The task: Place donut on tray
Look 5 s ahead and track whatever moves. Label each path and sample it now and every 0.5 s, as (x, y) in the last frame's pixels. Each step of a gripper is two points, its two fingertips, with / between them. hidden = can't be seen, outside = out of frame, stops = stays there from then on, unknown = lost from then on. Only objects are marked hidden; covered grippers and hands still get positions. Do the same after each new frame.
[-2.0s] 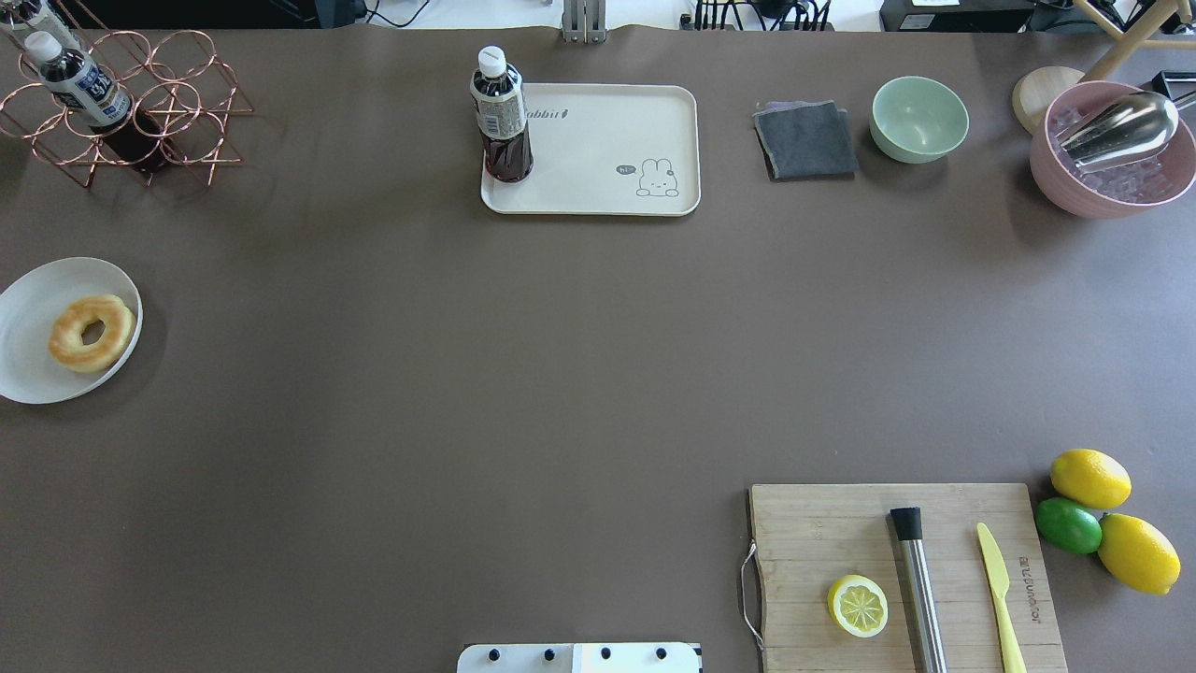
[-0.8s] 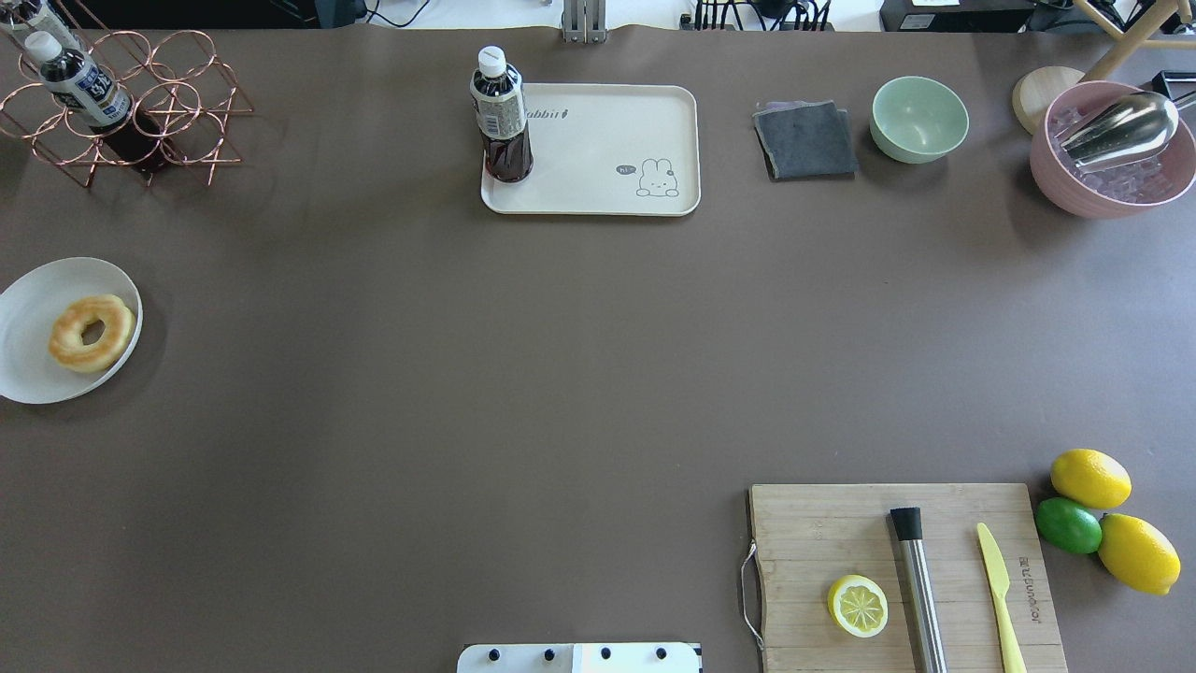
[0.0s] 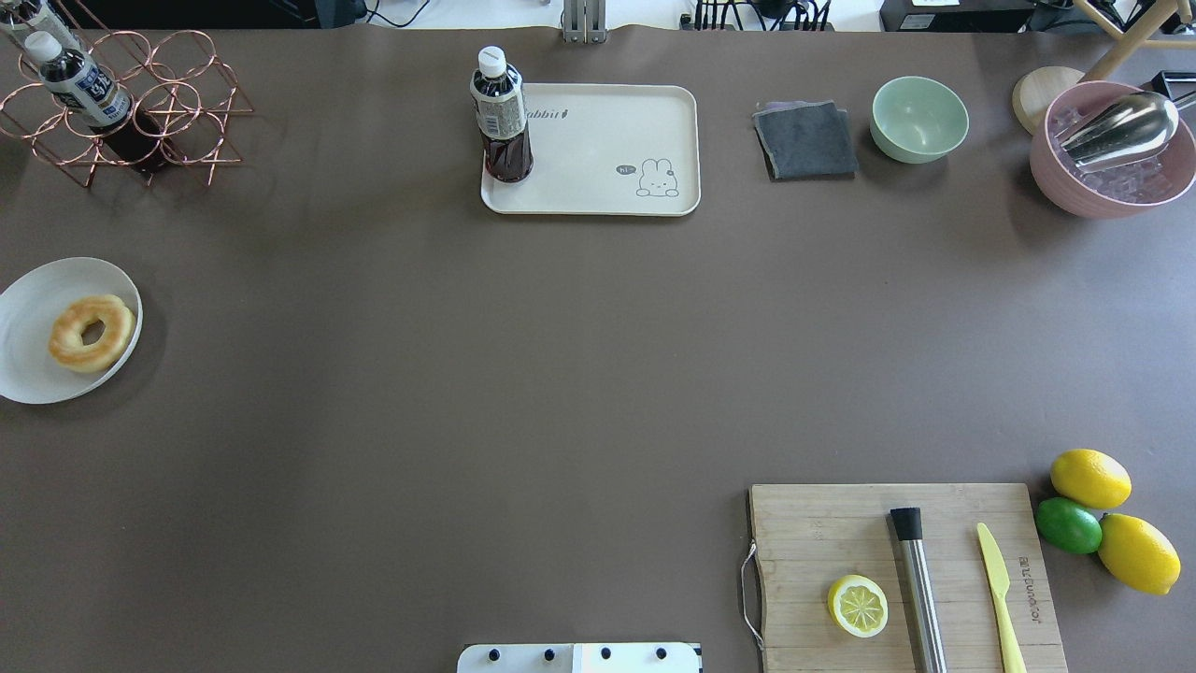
white plate: (62, 331) (62, 331) (62, 331) (62, 331) (62, 331) (62, 331) (62, 344) (80, 342) (162, 321) (286, 307) (437, 302)
golden ring donut: (90, 333) (90, 333) (90, 333) (90, 333) (90, 333) (90, 333) (89, 348) (110, 351) (195, 329) (319, 311) (468, 302)
robot's left gripper: outside outside outside outside outside outside/(13, 340) outside/(23, 349) (20, 339)/(25, 339) (89, 310)/(92, 309) (223, 320)/(225, 319) (370, 307)/(373, 305)
robot's right gripper: outside outside outside outside outside outside outside outside outside (1192, 253)/outside (1066, 234)/(1130, 265)

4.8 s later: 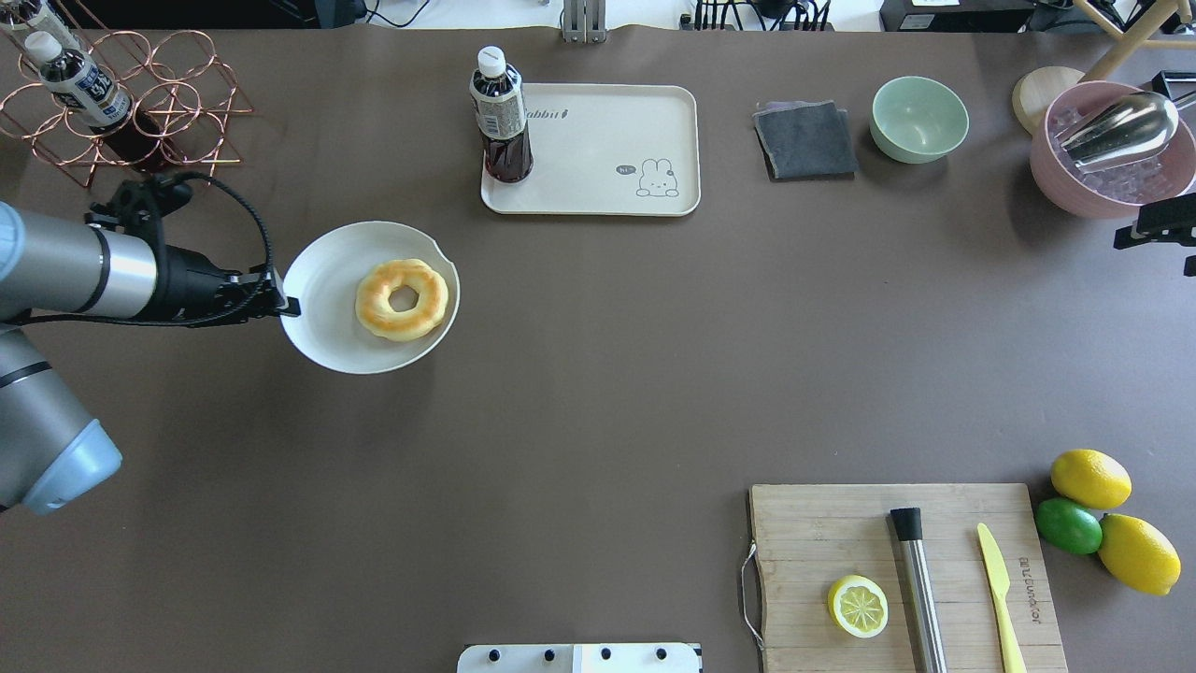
white plate: (370, 297) (538, 310) (627, 319) (676, 327) (725, 334) (738, 336) (733, 333) (730, 330) (726, 325) (725, 309) (727, 239)
golden ring donut: (402, 299) (567, 306) (655, 312) (703, 318) (751, 324) (764, 324) (758, 318) (752, 312) (747, 306) (743, 289) (745, 224)
robot's left gripper: (304, 311)/(307, 310) (471, 323)/(474, 322) (598, 367)/(601, 365) (651, 377)/(654, 375) (665, 375)/(668, 373) (665, 373)/(669, 371) (663, 374)/(666, 372) (662, 374)/(665, 372) (654, 375)/(660, 372) (532, 359)/(594, 334) (378, 322)/(452, 305)
robot's right gripper: (1125, 240)/(1192, 263) (966, 230)/(1025, 272) (841, 282)/(900, 333) (774, 333)/(828, 391) (756, 367)/(799, 418) (759, 381)/(795, 423) (768, 397)/(778, 410) (770, 398)/(777, 407) (772, 398)/(774, 401) (773, 392)/(775, 395) (771, 323)/(772, 326)

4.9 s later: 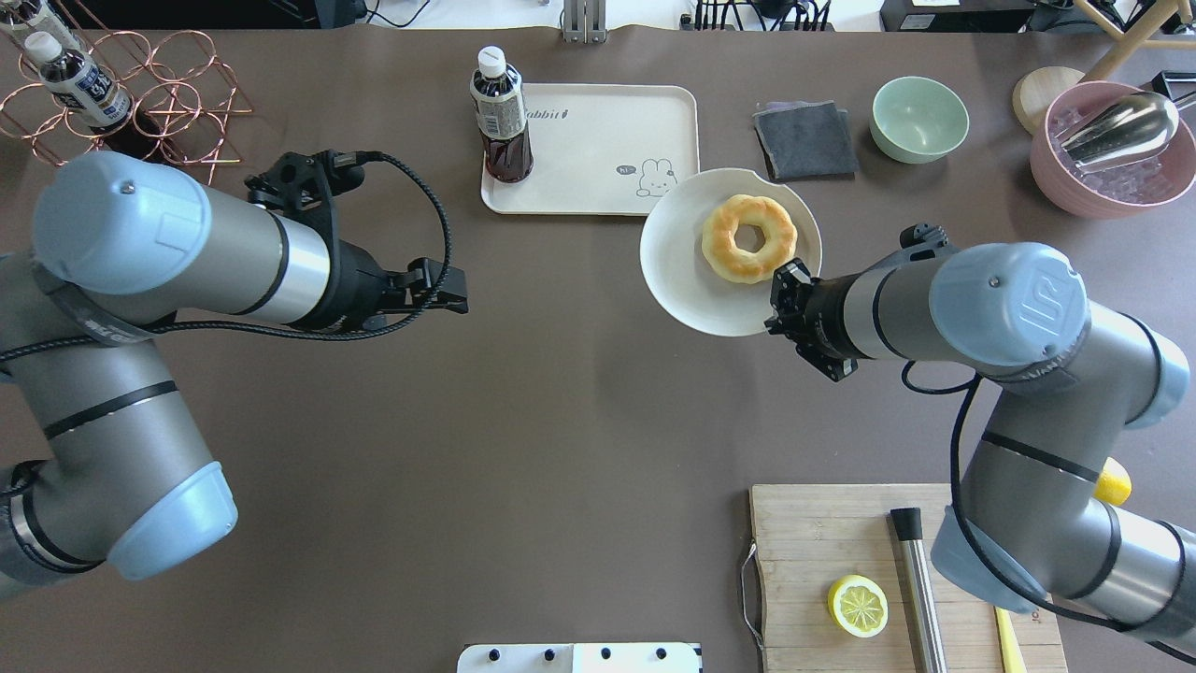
white plate: (731, 252) (701, 149) (654, 121) (619, 115) (613, 135) stops
golden ring donut: (749, 237) (720, 139) (673, 112) (637, 107) (628, 129) stops
robot's left gripper: (396, 325)/(470, 306) (286, 312)/(355, 306) (245, 314)/(311, 308) (233, 306)/(300, 300) (236, 305)/(302, 299) (164, 300)/(229, 306) outside/(38, 276) outside outside outside outside
robot's right gripper: (773, 338)/(775, 341) (738, 227)/(739, 230) (674, 164)/(675, 167) (639, 173)/(641, 177) (641, 165)/(668, 203) (744, 172)/(792, 219) (980, 220)/(1049, 249) outside outside outside outside

